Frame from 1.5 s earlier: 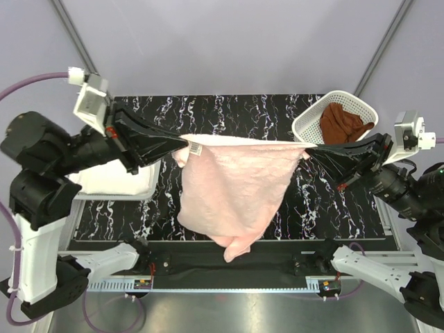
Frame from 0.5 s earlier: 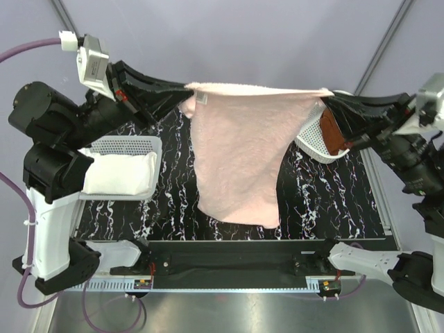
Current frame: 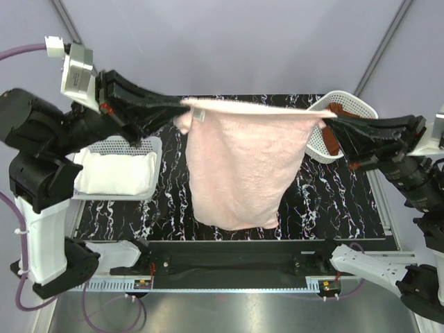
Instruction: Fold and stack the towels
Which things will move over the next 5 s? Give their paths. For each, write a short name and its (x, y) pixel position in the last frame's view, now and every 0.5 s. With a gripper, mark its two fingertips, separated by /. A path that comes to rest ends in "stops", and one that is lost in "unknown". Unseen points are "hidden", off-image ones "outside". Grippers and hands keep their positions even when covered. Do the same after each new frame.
pink towel: (243, 160) (240, 158) (237, 156) (235, 154) (237, 161) (240, 165) (241, 167) (241, 168) (239, 167) (236, 166) (235, 166)
robot's left gripper: (186, 99)/(186, 99) (194, 48)/(194, 48) (200, 71)/(200, 71) (200, 94)/(200, 94) (206, 119)/(206, 119) (211, 153)/(211, 153) (202, 179)/(208, 182) (196, 179)/(206, 180) (201, 184)/(203, 184) (188, 179)/(196, 179) (202, 183)/(209, 182)
robot's right gripper: (324, 110)/(324, 110) (275, 34)/(275, 34) (265, 60)/(265, 60) (262, 96)/(262, 96) (272, 113)/(272, 113) (278, 140)/(278, 140) (284, 167)/(286, 166) (277, 152)/(287, 154) (276, 169)/(285, 172) (278, 175)/(287, 179) (276, 169)/(285, 174)

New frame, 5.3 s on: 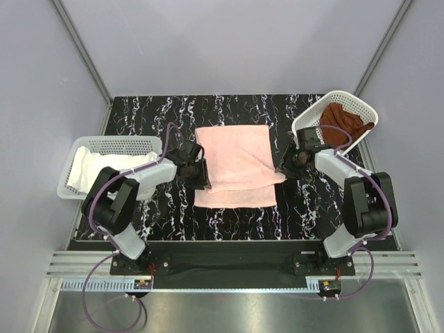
robot's left gripper: (204, 188)/(210, 187) (205, 190)/(208, 189) (206, 187)/(206, 187) (205, 187)/(205, 187) (201, 174)/(201, 174) (201, 184)/(201, 184) (197, 188)/(202, 188) (198, 189)/(202, 189) (198, 187)/(201, 187) stops
robot's right gripper: (277, 171)/(286, 176) (277, 175)/(286, 181) (276, 175)/(286, 181) (279, 177)/(283, 179) (278, 171)/(280, 172) (276, 174)/(279, 176) (275, 177)/(276, 178) stops

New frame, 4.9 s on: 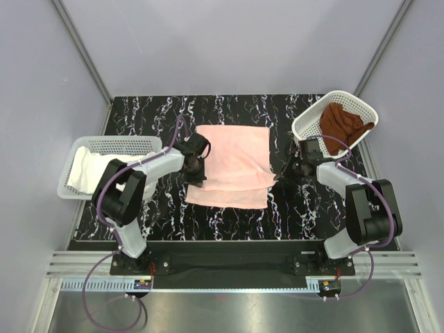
pink towel: (230, 167) (230, 167) (230, 168) (228, 172) (228, 172) (228, 172) (228, 172) (228, 172) (228, 172) (228, 180) (228, 180)
robot's left gripper: (201, 186)/(201, 186) (200, 185)/(200, 185) (189, 166)/(189, 166) (184, 196)/(184, 196) (187, 194)/(187, 194) (188, 193)/(188, 193) (189, 193)/(189, 193) (189, 193)/(189, 193) (189, 182)/(189, 182) (185, 210)/(185, 210) (190, 181)/(190, 181)
robot's right gripper: (275, 179)/(277, 180) (276, 180)/(276, 180) (270, 171)/(270, 171) (263, 201)/(263, 201) (265, 192)/(267, 193) (266, 196)/(270, 199) (266, 198)/(268, 199) (267, 198)/(267, 198) (268, 185)/(268, 185) (269, 208)/(269, 208) (269, 187)/(269, 187)

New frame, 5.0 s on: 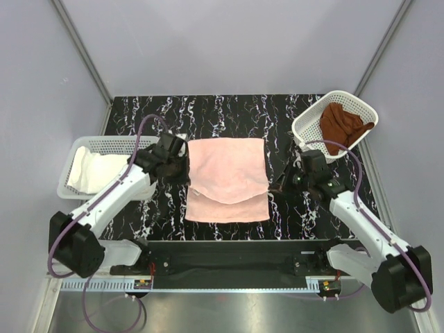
pink towel: (228, 180) (228, 187) (229, 189) (230, 194) (230, 194) (230, 194) (229, 194) (229, 193) (231, 192) (231, 189) (230, 184)
robot's left gripper: (190, 183)/(190, 183) (185, 218)/(185, 218) (194, 190)/(194, 190) (184, 223)/(184, 223) (184, 225)/(184, 225) (183, 182)/(193, 180) (186, 170)/(194, 170) (188, 168)/(189, 168) (188, 157)/(196, 157) (190, 158)/(197, 158) (189, 151)/(195, 152)
robot's right gripper: (270, 188)/(270, 188) (273, 217)/(273, 217) (278, 199)/(278, 199) (279, 227)/(279, 227) (276, 225)/(279, 228) (271, 210)/(273, 212) (265, 210)/(267, 212) (268, 209)/(269, 210) (259, 165)/(265, 168) (263, 156)/(267, 156) (269, 150)/(270, 150)

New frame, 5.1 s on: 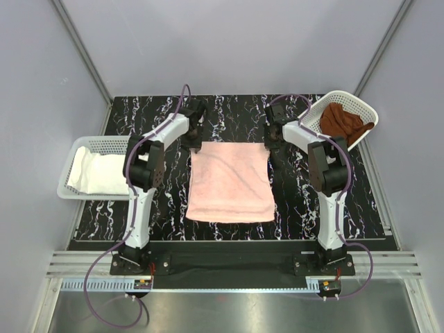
robot's left gripper: (189, 151)/(195, 151) (184, 165)/(193, 166) (182, 205)/(188, 205) (182, 209)/(182, 209) (184, 202)/(190, 202) (188, 209)/(188, 209) (186, 211)/(186, 211) stops
robot's right gripper: (269, 149)/(270, 149) (268, 157)/(270, 157) (267, 171)/(269, 171) (270, 171)/(271, 171) (270, 171)/(270, 171) (270, 171)/(270, 171) (272, 170)/(272, 170) (269, 168)/(272, 169) (267, 165)/(270, 166) (265, 161)/(268, 162) (264, 164)/(264, 164)

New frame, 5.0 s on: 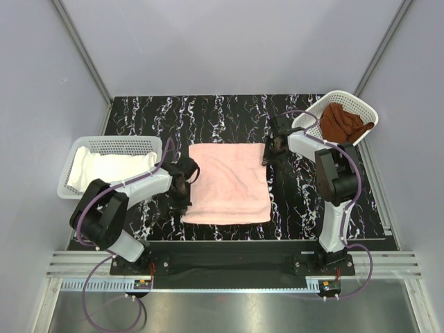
pink towel: (227, 185) (227, 185) (227, 185) (227, 182) (228, 182) (228, 182) (228, 182) (228, 182) (228, 182) (229, 178) (231, 172)
robot's left gripper: (184, 213)/(184, 213) (180, 210)/(185, 209) (197, 177)/(202, 177) (190, 181)/(195, 181) (198, 148)/(205, 148) (194, 153)/(200, 153) (191, 140)/(202, 143) (189, 135)/(197, 139) (192, 138)/(197, 141) (196, 142)/(196, 142) (197, 124)/(197, 124)
robot's right gripper: (264, 164)/(264, 164) (264, 164)/(264, 164) (261, 164)/(261, 164) (264, 160)/(265, 160) (262, 163)/(265, 164) (264, 207)/(265, 208) (254, 165)/(261, 165) (255, 141)/(263, 140) (259, 144)/(265, 143) (264, 143)/(264, 143) (270, 128)/(270, 128)

